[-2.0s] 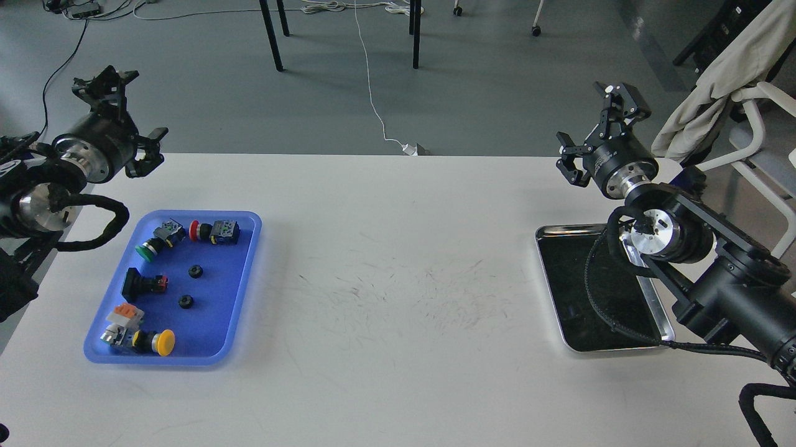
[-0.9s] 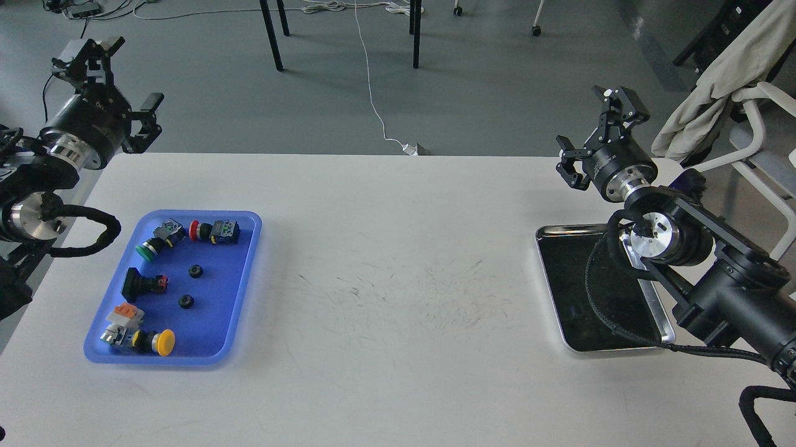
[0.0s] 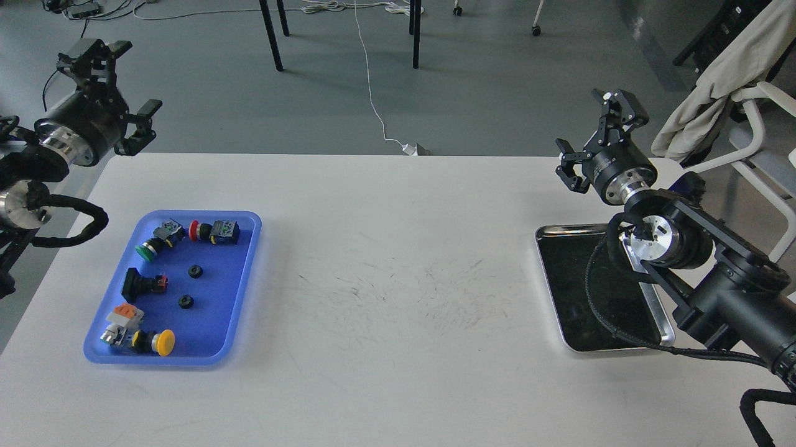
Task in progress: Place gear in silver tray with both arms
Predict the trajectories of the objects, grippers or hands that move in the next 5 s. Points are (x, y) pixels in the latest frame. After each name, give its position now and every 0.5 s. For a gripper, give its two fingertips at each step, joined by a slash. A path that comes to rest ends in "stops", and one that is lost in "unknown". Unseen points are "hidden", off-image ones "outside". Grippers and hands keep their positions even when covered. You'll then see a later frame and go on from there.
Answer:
robot's left gripper: (122, 47)/(153, 100) (115, 56)/(140, 111) (99, 72)/(102, 123) (76, 55)/(75, 104) (129, 85)/(101, 109) (132, 70)/(98, 87) (166, 159)/(122, 136) (191, 220)/(155, 186) (235, 247)/(204, 216) (233, 267)/(204, 239) (215, 277)/(187, 249)
robot's right gripper: (596, 91)/(562, 136) (600, 96)/(566, 141) (598, 98)/(565, 143) (600, 98)/(567, 143) (602, 99)/(570, 144) (608, 99)/(577, 145) (612, 97)/(581, 143) (613, 95)/(582, 141) (614, 97)/(584, 143) (629, 91)/(598, 139) (636, 83)/(604, 132)

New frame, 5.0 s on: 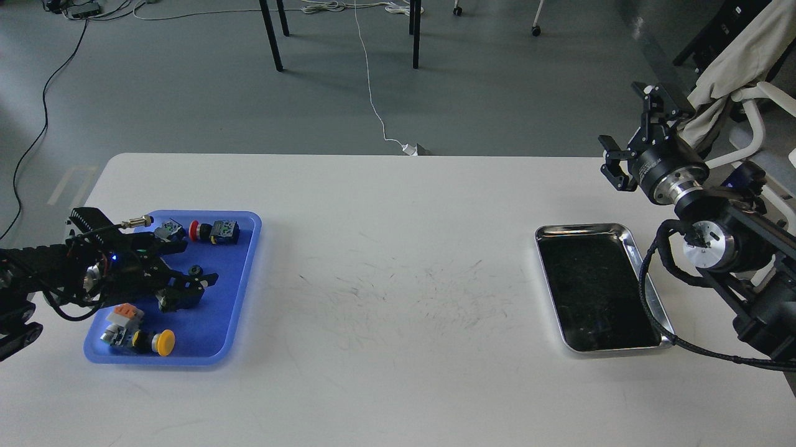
small black gear: (195, 271) (195, 271) (195, 271) (195, 271) (195, 271) (195, 271) (195, 271) (195, 271) (195, 271) (195, 271) (201, 253)
robot's left gripper: (215, 277)/(187, 249) (211, 278)/(184, 253) (211, 279)/(190, 257) (210, 281)/(191, 262) (212, 276)/(197, 260) (207, 272)/(198, 263) (207, 273)/(200, 266) (209, 276)/(196, 262) (208, 277)/(195, 264) (203, 281)/(198, 276) (199, 275)/(196, 272)

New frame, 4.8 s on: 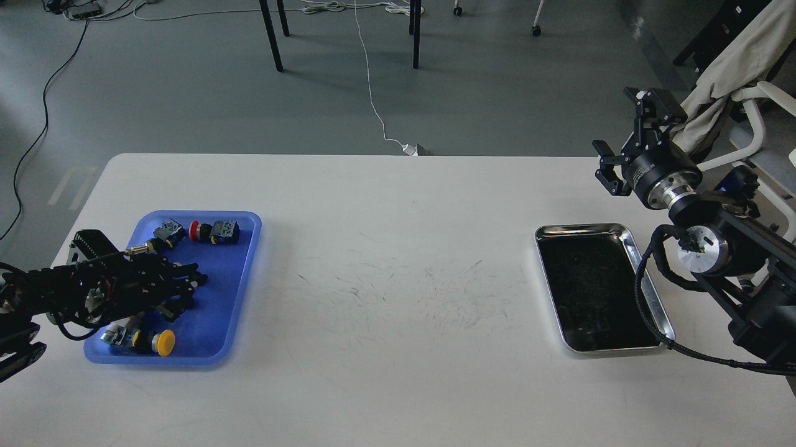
small black gear: (195, 271) (214, 211) (295, 190) (404, 217) (466, 256) (489, 277) (483, 277) (478, 285) (470, 313) (464, 329) (461, 333)
robot's left gripper: (201, 279)/(198, 276) (202, 230)/(199, 227) (302, 181)/(299, 178) (427, 233)/(424, 227) (483, 267)/(481, 262) (505, 289)/(502, 284) (486, 280)/(482, 275) (486, 291)/(479, 283) (486, 296)/(477, 285) (491, 291)/(475, 273) (514, 181)/(481, 171)
robot's right gripper: (629, 89)/(598, 137) (628, 93)/(599, 141) (630, 95)/(601, 143) (640, 85)/(610, 134) (679, 35)/(642, 89) (684, 46)/(651, 100) (680, 57)/(649, 111) (677, 59)/(648, 113) (676, 59)/(647, 113) (675, 71)/(650, 124) (684, 54)/(658, 110)

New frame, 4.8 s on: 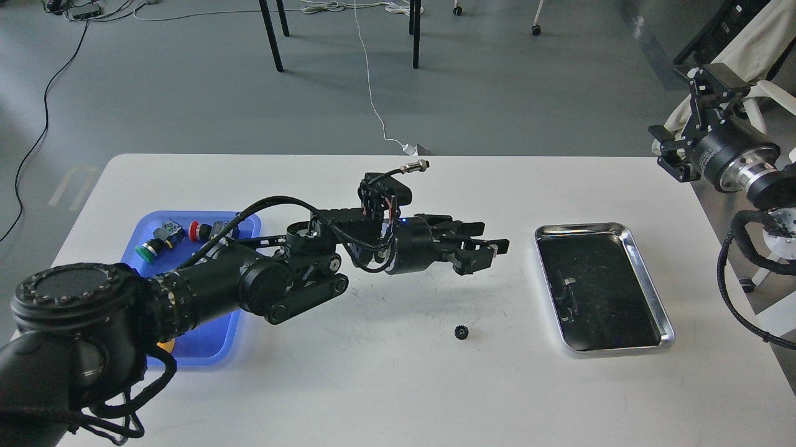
robot's left gripper: (508, 242)/(479, 224) (423, 81)/(392, 92) (267, 3)/(252, 38) outside/(207, 44) outside/(179, 46) (164, 2)/(176, 52) outside/(152, 43) outside/(142, 41) outside/(139, 42) outside/(136, 42) outside/(132, 42)
robot's right gripper: (679, 67)/(654, 121) (684, 42)/(657, 99) (648, 72)/(633, 128) (571, 140)/(596, 171) (504, 199)/(542, 201) (480, 275)/(512, 246) (459, 325)/(479, 284) (460, 348)/(472, 310) (458, 355)/(467, 320) (461, 356)/(469, 320) (469, 346)/(474, 312)

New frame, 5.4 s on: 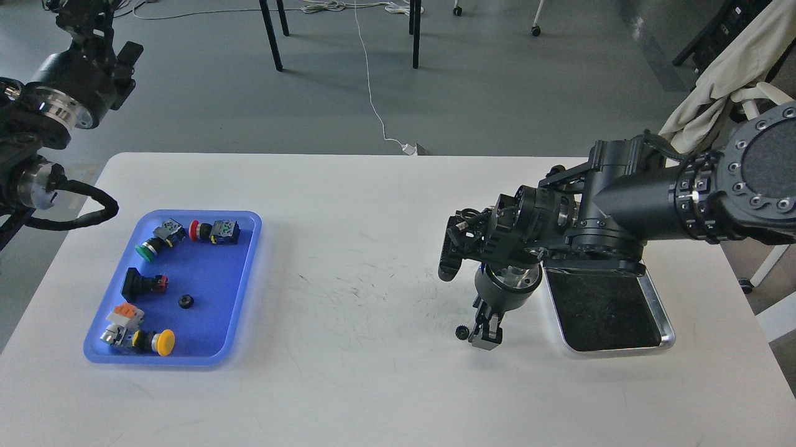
small black gear: (461, 333) (461, 333) (461, 333) (461, 333) (461, 333) (461, 333) (461, 333) (461, 330) (456, 322) (448, 313) (447, 305)
robot's left gripper: outside/(132, 44) outside/(129, 48) outside/(129, 49) (103, 1)/(122, 53) (92, 2)/(112, 55) (89, 5)/(109, 58) (85, 5)/(105, 57) (84, 9)/(103, 62) (78, 8)/(98, 60) stops
robot's right gripper: (476, 341)/(481, 309) (477, 340)/(481, 308) (472, 342)/(477, 310) (473, 344)/(478, 315) (474, 343)/(478, 318) (474, 341)/(478, 319) (475, 344)/(479, 325) (469, 340)/(472, 325) (469, 335)/(472, 324) (467, 327)/(468, 324) (454, 321)/(460, 299)

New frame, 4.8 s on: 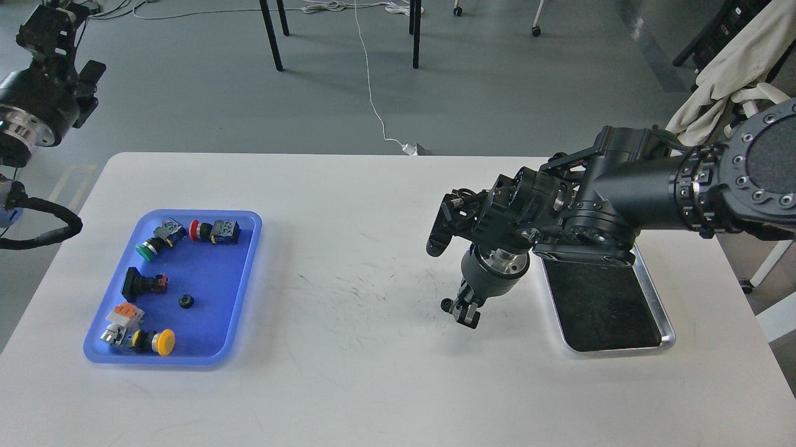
small black gear: (446, 305) (448, 303) (448, 303) (448, 303) (448, 303) (448, 303) (448, 303) (448, 302) (447, 300) (476, 272) (515, 238)
robot's left gripper: (74, 10)/(94, 62) (69, 5)/(91, 58) (67, 10)/(89, 63) (62, 4)/(86, 58) (53, 1)/(78, 55) outside/(73, 53) outside/(73, 54) outside/(71, 51) outside/(71, 53) (56, 10)/(80, 64) (66, 29)/(87, 80)
robot's right gripper: (457, 317)/(459, 310) (455, 308)/(463, 284) (461, 319)/(469, 297) (458, 307)/(467, 284) (448, 315)/(459, 292) (449, 320)/(459, 297) (451, 317)/(458, 301) (453, 312)/(458, 302) (454, 312)/(457, 306) (437, 284)/(439, 278) (510, 247)/(513, 241)

